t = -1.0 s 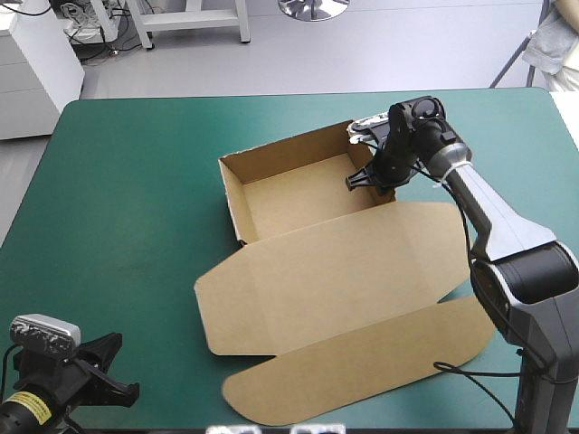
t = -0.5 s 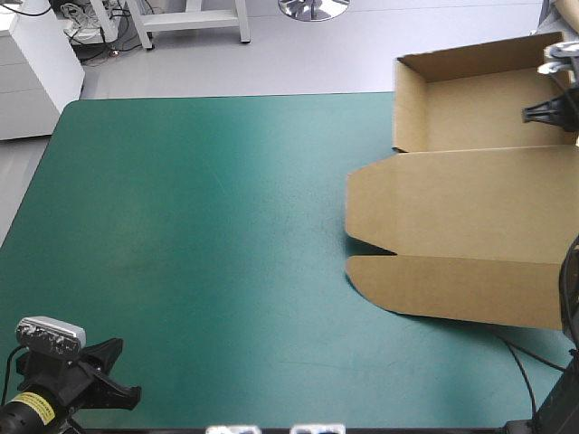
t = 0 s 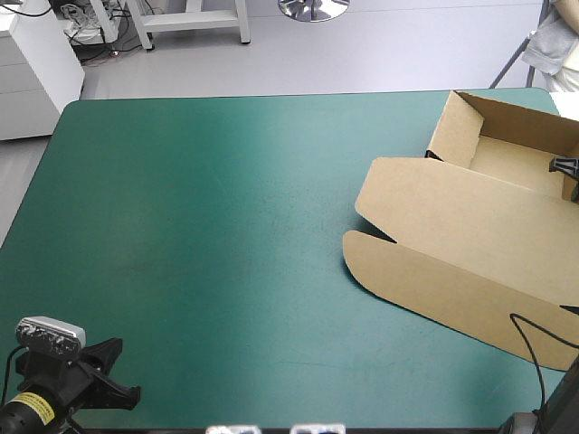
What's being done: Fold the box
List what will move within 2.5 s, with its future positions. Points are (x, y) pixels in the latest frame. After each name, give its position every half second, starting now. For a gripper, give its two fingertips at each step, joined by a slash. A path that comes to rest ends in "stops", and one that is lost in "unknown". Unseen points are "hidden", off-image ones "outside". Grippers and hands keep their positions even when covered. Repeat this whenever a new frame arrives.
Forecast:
right gripper: (572, 193)/(577, 188) (565, 166)/(576, 147) (457, 111)/(490, 88) (445, 253)/(470, 214) (445, 335)/(466, 286) (451, 379)/(474, 322)

